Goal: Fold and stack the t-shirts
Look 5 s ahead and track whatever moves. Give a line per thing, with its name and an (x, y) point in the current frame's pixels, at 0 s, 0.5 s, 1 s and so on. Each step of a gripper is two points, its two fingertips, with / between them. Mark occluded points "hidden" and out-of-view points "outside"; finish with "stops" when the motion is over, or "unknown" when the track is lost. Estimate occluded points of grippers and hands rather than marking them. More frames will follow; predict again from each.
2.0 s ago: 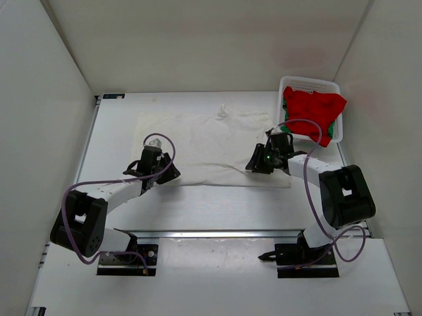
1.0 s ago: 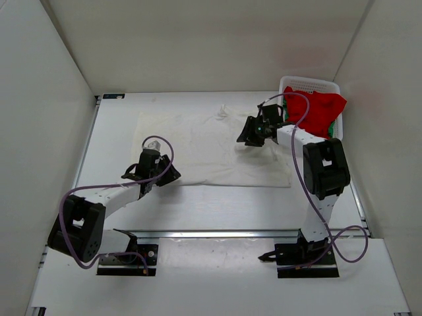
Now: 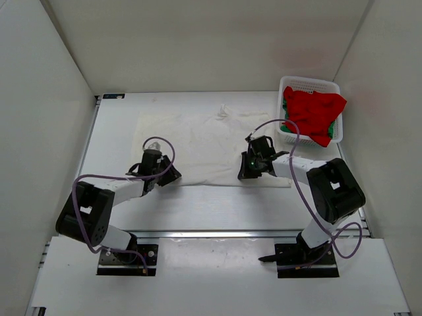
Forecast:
white t-shirt: (211, 149) (212, 165) (213, 166) (213, 167) (213, 167) (213, 167) (210, 167) (199, 170) stops
robot's left gripper: (175, 177)/(180, 175) (163, 194)/(169, 190) (169, 170)/(176, 167) (169, 171)/(176, 168) (168, 170)/(175, 167) (169, 168)/(175, 165) (157, 187)/(163, 182) (152, 169)/(159, 163) (202, 130)/(208, 128) (213, 116)/(222, 113) (216, 123)/(225, 121)
robot's right gripper: (239, 177)/(240, 177) (238, 196)/(240, 196) (237, 163)/(241, 163) (238, 165)/(240, 165) (234, 162)/(236, 162) (232, 162)/(242, 161) (233, 191)/(235, 191) (228, 162)/(231, 162) (241, 126)/(251, 126) (246, 135)/(248, 135) (240, 156)/(242, 156)

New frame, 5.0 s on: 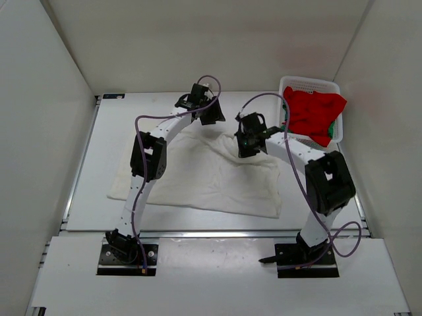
robot's left gripper: (216, 123)/(225, 121) (197, 141)/(205, 138) (180, 157)/(188, 153) (179, 157)/(187, 154) (180, 158)/(187, 154) (181, 158)/(188, 155) (178, 158)/(185, 154) (174, 155)/(180, 150) (175, 157)/(181, 152) (176, 156)/(182, 152) (163, 141)/(168, 137)
robot's right gripper: (240, 156)/(242, 156) (248, 165)/(252, 165) (234, 146)/(241, 146) (228, 159)/(236, 159) (229, 159)/(231, 159) (222, 177)/(228, 175) (229, 185)/(236, 183) (229, 203)/(236, 204) (225, 203)/(230, 203) (224, 199)/(229, 200) (232, 181)/(233, 181)

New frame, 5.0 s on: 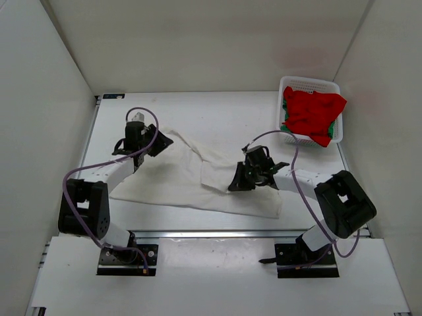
robot's left gripper: (166, 145)/(171, 141) (145, 123)/(150, 118) (135, 122)/(141, 117) (133, 120)/(139, 116) (134, 121)/(139, 118) (133, 123)/(138, 120) (137, 121)/(137, 121) (130, 122)/(130, 122) (122, 144)/(122, 144) (122, 177)/(130, 171) (203, 177)/(204, 177)
robot's right gripper: (229, 188)/(231, 188) (245, 128)/(247, 129) (252, 122)/(254, 123) (252, 122)/(253, 123) (252, 124)/(253, 125) (251, 123)/(253, 123) (252, 127)/(253, 127) (258, 146)/(259, 146) (259, 164)/(260, 164) (264, 204)/(266, 204) (264, 194)/(266, 195)

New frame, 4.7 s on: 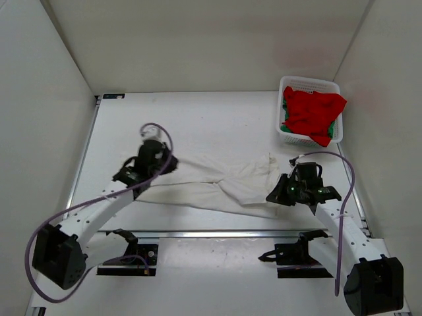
robot's left gripper: (174, 161)/(176, 160) (220, 186)/(221, 186) (221, 181)/(222, 181) (219, 179)/(220, 179) (212, 168)/(213, 168) (221, 193)/(223, 193) (220, 200)/(226, 200) (226, 201)/(226, 201) (220, 192)/(220, 192) (210, 202)/(210, 202) (209, 201)/(212, 201)
robot's right gripper: (266, 198)/(268, 199) (264, 192)/(266, 192) (256, 179)/(258, 179) (256, 203)/(257, 204) (259, 200)/(260, 201) (261, 209)/(263, 210) (261, 206)/(262, 206) (260, 206)/(261, 207) (260, 209)/(261, 210) (259, 206)/(265, 209) (274, 178)/(279, 182)

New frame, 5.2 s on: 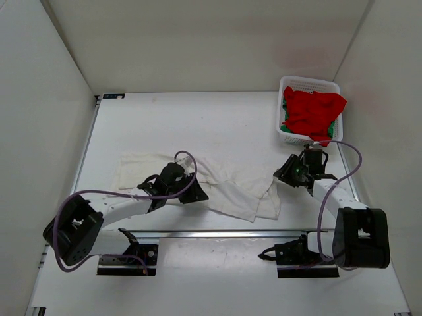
robot's left gripper: (205, 198)/(208, 197) (194, 196)/(197, 195) (187, 198)/(189, 197) (198, 199)/(201, 198) (197, 199)/(200, 198) (195, 200)/(198, 199) (169, 184)/(172, 182) (133, 181)/(136, 177) (119, 193)/(123, 186) (126, 185)/(126, 184) (124, 182)/(127, 178)
robot's right gripper: (274, 174)/(279, 177) (275, 164)/(276, 165) (275, 152)/(281, 156) (268, 172)/(273, 175) (268, 175)/(269, 176) (273, 157)/(275, 159) (264, 159)/(265, 159) (225, 188)/(231, 187) (234, 188)/(239, 186) stops

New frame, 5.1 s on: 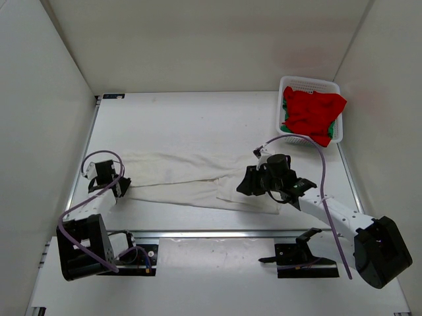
white t-shirt: (197, 181) (190, 176) (193, 179) (194, 179) (194, 179) (194, 179) (195, 179) (195, 179) (192, 169) (187, 149) (187, 146)
robot's left gripper: (126, 186)/(127, 183) (129, 138)/(129, 138) (123, 151)/(123, 151) (124, 171)/(124, 171) (121, 160)/(128, 150) (175, 182)/(182, 178) (167, 178)/(173, 174) (206, 178)/(211, 177) (184, 166)/(189, 164) (177, 168)/(179, 167) (166, 165)/(168, 165)
robot's right gripper: (237, 189)/(243, 188) (239, 188)/(244, 187) (239, 190)/(245, 190) (249, 190)/(255, 190) (252, 197)/(260, 198) (255, 199)/(257, 199) (258, 204)/(263, 207) (258, 173)/(259, 173) (232, 166)/(233, 166) (224, 112)/(226, 113) (189, 171)/(196, 169)

